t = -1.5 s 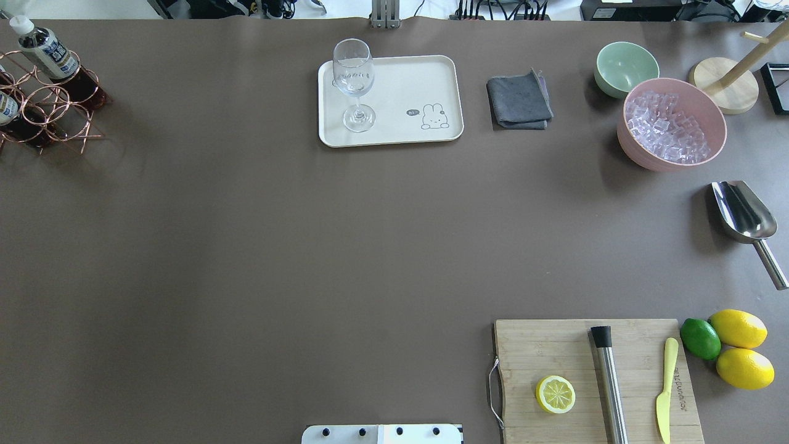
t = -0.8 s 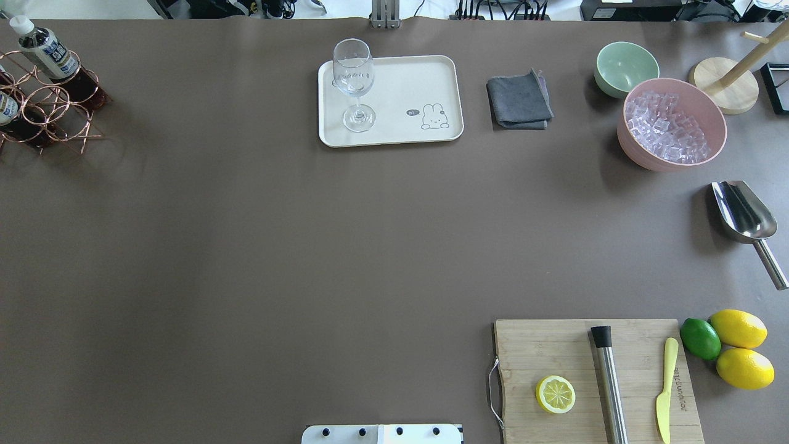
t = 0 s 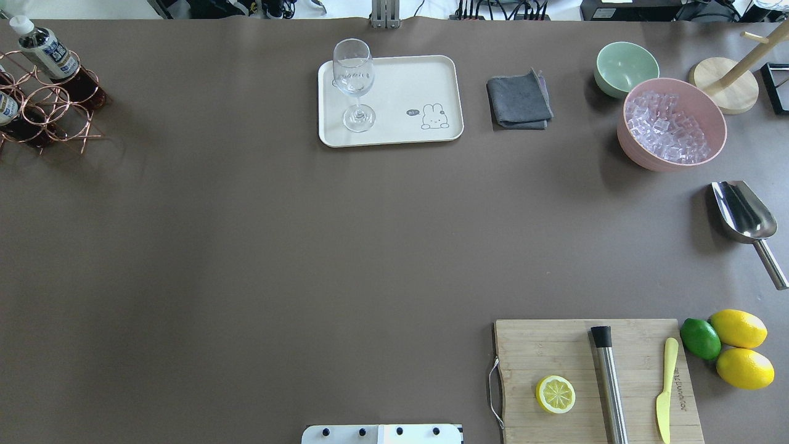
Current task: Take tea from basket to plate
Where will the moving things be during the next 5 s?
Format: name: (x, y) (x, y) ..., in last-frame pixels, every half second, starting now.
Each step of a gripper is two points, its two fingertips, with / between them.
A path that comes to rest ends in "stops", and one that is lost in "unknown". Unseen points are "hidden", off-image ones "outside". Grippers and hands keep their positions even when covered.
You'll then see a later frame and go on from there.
copper wire basket: (37, 101) (37, 101) (37, 101) (37, 101) (37, 101) (37, 101) (37, 101) (37, 100) (36, 99) (26, 97) (20, 82)
tea bottle with white cap: (60, 65) (60, 65) (60, 65) (60, 65) (60, 65) (60, 65) (60, 65) (60, 65) (58, 64) (43, 63) (33, 49)

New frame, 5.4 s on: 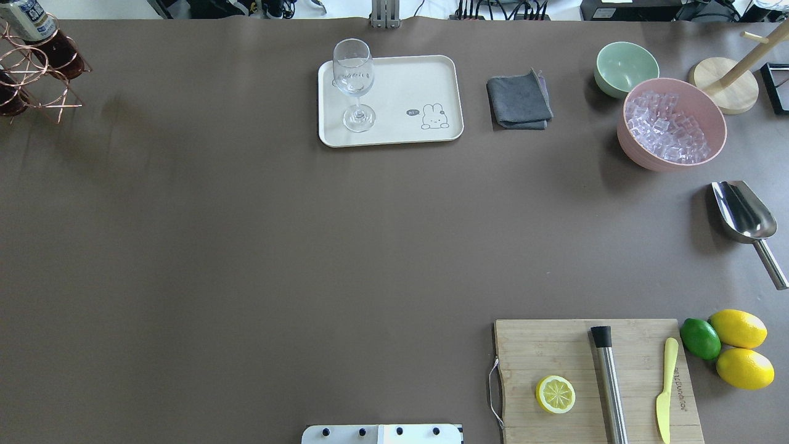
copper wire basket: (25, 69) (41, 69) (114, 81) (182, 115) (207, 155) (245, 179) (292, 198) (339, 217) (359, 230) (372, 240) (382, 246)
tea bottle with white cap: (44, 33) (74, 36) (159, 49) (231, 77) (259, 118) (297, 143) (342, 161) (388, 179) (408, 195) (422, 209) (431, 216)
tea bottle with white cap: (5, 91) (15, 75) (97, 88) (177, 127) (205, 171) (243, 197) (290, 216) (337, 236) (357, 250) (369, 261) (379, 268)
tea bottle with white cap: hidden hidden (95, 52) (123, 86) (145, 134) (184, 158) (232, 173) (280, 189) (301, 200) (314, 210) (325, 218)
robot's left gripper: outside outside outside (104, 15)/(104, 29) (142, 50)/(144, 65) (218, 101)/(220, 116) (288, 142)/(291, 157) (335, 171)/(336, 186) (346, 186)/(347, 202) (350, 188)/(352, 203) (366, 188)/(368, 203)
robot's right gripper: outside outside outside outside outside outside outside outside outside (719, 125)/(745, 99) (617, 146)/(644, 122)

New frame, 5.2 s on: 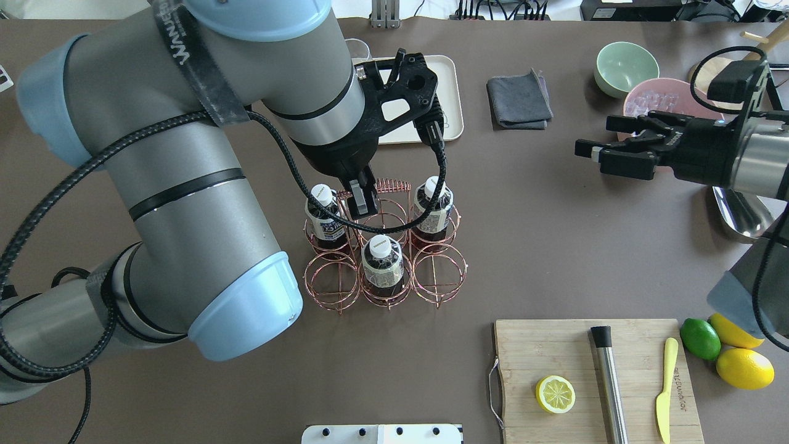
tea bottle with white cap: (432, 213) (433, 212) (433, 212) (432, 212) (431, 212) (430, 212) (430, 212) (430, 212) (431, 210) (436, 202) (436, 191)
robot's right gripper: (580, 146)/(609, 122) (490, 145)/(527, 122) (458, 154)/(497, 130) (450, 157)/(477, 141) (421, 174)/(451, 157) (416, 185)/(450, 165) (417, 186)/(451, 165) (418, 188)/(449, 168) (425, 182)/(440, 173) (425, 168)/(442, 158) (428, 135)/(445, 125)

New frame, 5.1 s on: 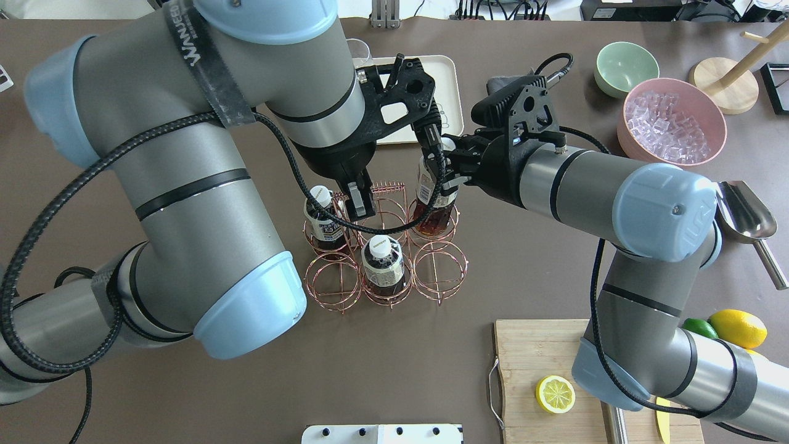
copper wire basket: (385, 247) (386, 245) (386, 245) (385, 243) (384, 241) (328, 209) (251, 164) (175, 121) (123, 124) (76, 124) (59, 116)
tea bottle with white cap: (436, 189) (474, 117) (501, 54) (495, 22) (477, 13) (460, 26) (444, 49) (428, 71) stops
tea bottle with white cap: (383, 265) (385, 265) (385, 264) (383, 262) (381, 260) (325, 226) (247, 179) (169, 135) (108, 136) (52, 136) (32, 127)
tea bottle with white cap: (325, 218) (325, 218) (325, 218) (324, 218) (320, 217) (265, 186) (188, 141) (112, 99) (59, 103) (14, 105) (10, 101)
robot's left gripper: (364, 194)/(367, 209) (362, 194)/(366, 209) (362, 195)/(365, 209) (355, 186)/(358, 201) (339, 157)/(343, 172) (295, 103)/(298, 118) (198, 47)/(200, 62) (93, 30)/(94, 44) outside outside outside
robot's right gripper: (430, 123)/(447, 113) (470, 53)/(489, 44) outside outside outside outside (423, 17)/(440, 13) (422, 27)/(438, 22) (417, 31)/(437, 25) (405, 34)/(449, 22) (405, 22)/(452, 8)

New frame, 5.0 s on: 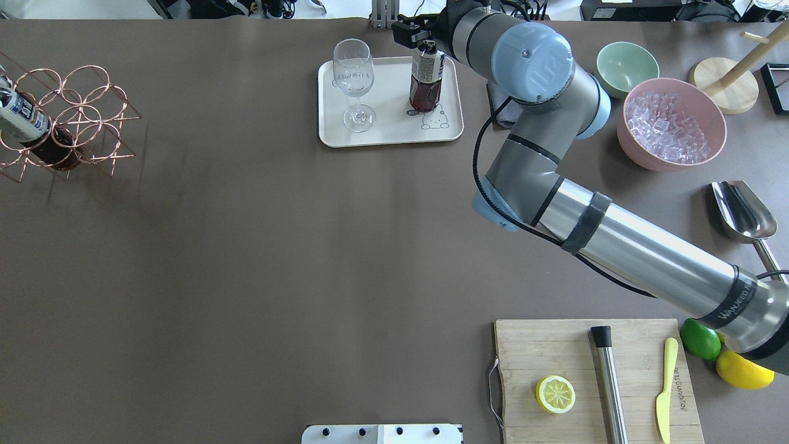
copper wire basket: (59, 116) (59, 118) (61, 123) (64, 130) stops
robot's right gripper: (403, 23)/(450, 9) (478, 47)/(529, 31) (593, 58)/(653, 44) (758, 68)/outside outside outside outside outside outside outside outside

